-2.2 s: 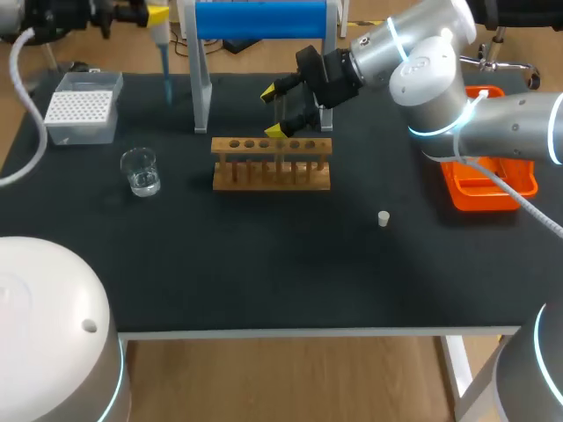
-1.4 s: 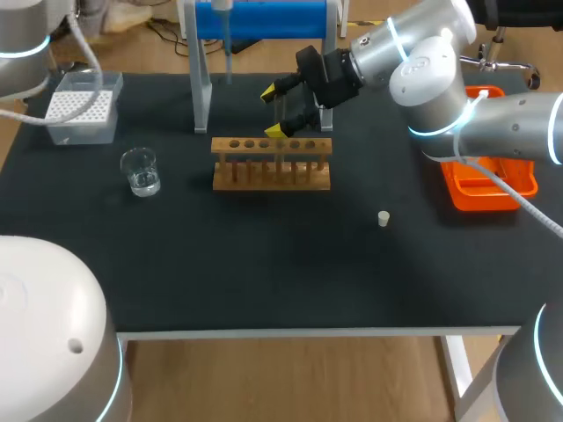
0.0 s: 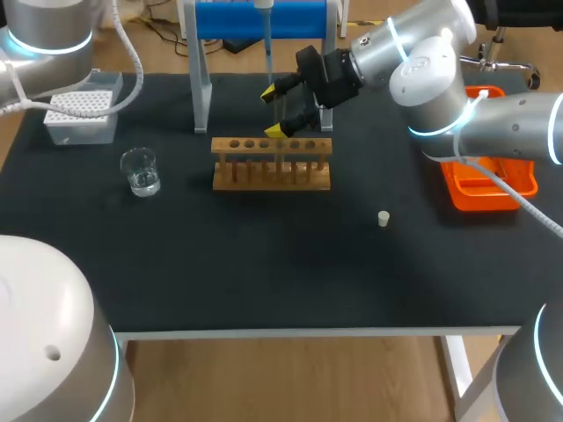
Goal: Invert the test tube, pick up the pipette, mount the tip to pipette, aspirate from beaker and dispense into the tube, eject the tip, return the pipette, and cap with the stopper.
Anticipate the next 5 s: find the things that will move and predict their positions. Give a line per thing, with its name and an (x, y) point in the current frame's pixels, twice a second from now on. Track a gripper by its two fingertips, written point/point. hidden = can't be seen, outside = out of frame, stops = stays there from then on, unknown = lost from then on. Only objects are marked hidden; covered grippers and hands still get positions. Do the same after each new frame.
white pipette: (263, 4) (263, 4) (267, 4) (272, 5) (274, 7) (275, 11) (273, 13) (270, 14) (267, 11) (271, 7) (274, 8)
blue pipette tip: (268, 46) (268, 46) (271, 46) (277, 49) (279, 53) (281, 60) (279, 64) (275, 67) (272, 60) (276, 52) (279, 54)

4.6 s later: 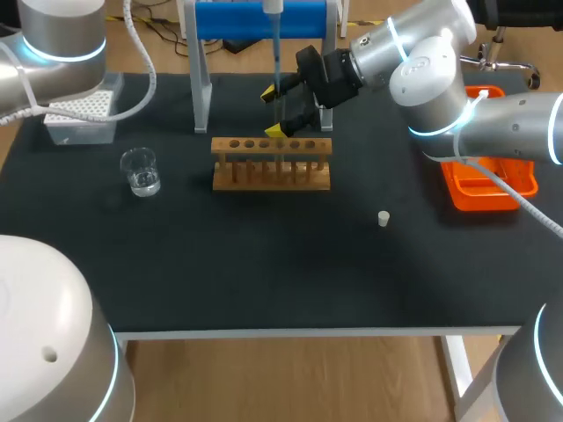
blue pipette tip: (277, 51) (279, 55) (278, 59) (276, 61) (273, 63) (274, 62) (278, 58) (278, 60) (278, 65) (277, 69) (277, 73)

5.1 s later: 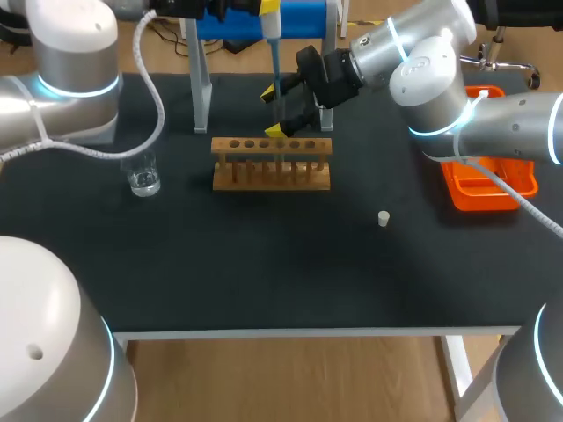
white pipette: (271, 18) (272, 21) (275, 23) (277, 24) (278, 26) (279, 26) (279, 27) stops
blue pipette tip: (277, 74) (277, 80) (277, 84) (278, 86) (278, 88) (278, 90) (278, 90) (279, 91) (279, 92) stops
robot's left gripper: outside (279, 1)/(282, 9) (282, 7)/(285, 15) (285, 10)/(288, 19) (286, 15)/(289, 23) (287, 14)/(290, 23) (287, 15)/(290, 23) (287, 16)/(290, 24) (287, 19)/(291, 27) (286, 22)/(289, 29) (285, 24)/(289, 31)

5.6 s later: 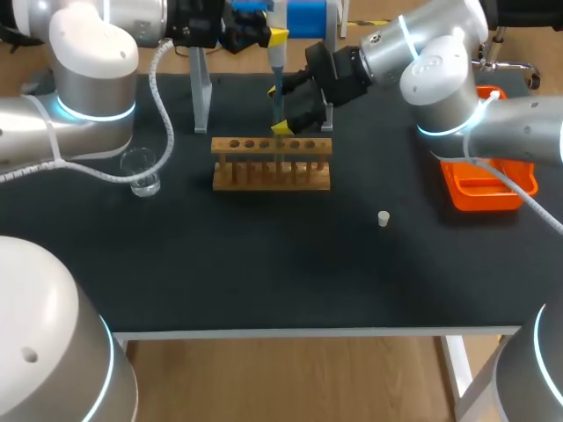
robot's right gripper: (271, 130)/(267, 99) (271, 130)/(267, 99) (271, 130)/(267, 99) (271, 130)/(267, 99) (271, 130)/(267, 99) (271, 129)/(268, 98) (290, 113)/(288, 81) (315, 85)/(316, 51) (334, 51)/(337, 17) (346, 11)/(346, 5) (347, 9)/(347, 8)

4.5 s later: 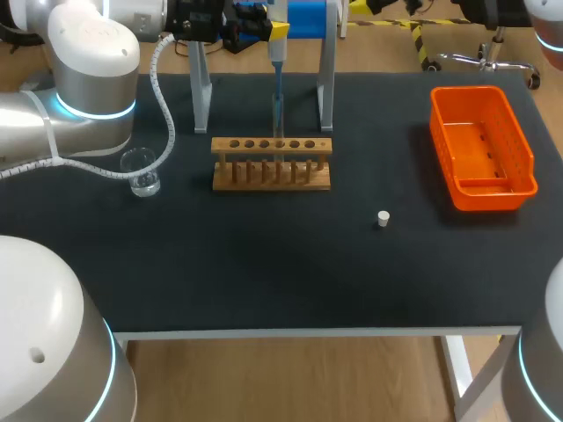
robot's right gripper: (346, 11)/(346, 5) (347, 9)/(347, 8) (345, 1)/(345, 0) outside outside outside outside outside outside outside outside

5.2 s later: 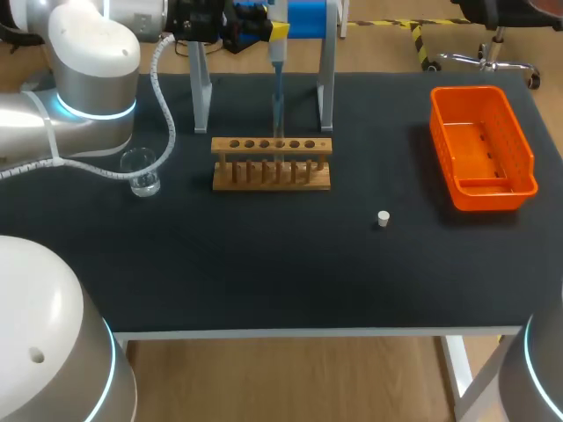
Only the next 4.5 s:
robot's right gripper: outside (356, 46)/(349, 18) (342, 107)/(335, 78) (313, 127)/(305, 96) (289, 142)/(286, 112) (279, 149)/(276, 119) (270, 151)/(267, 122) stops

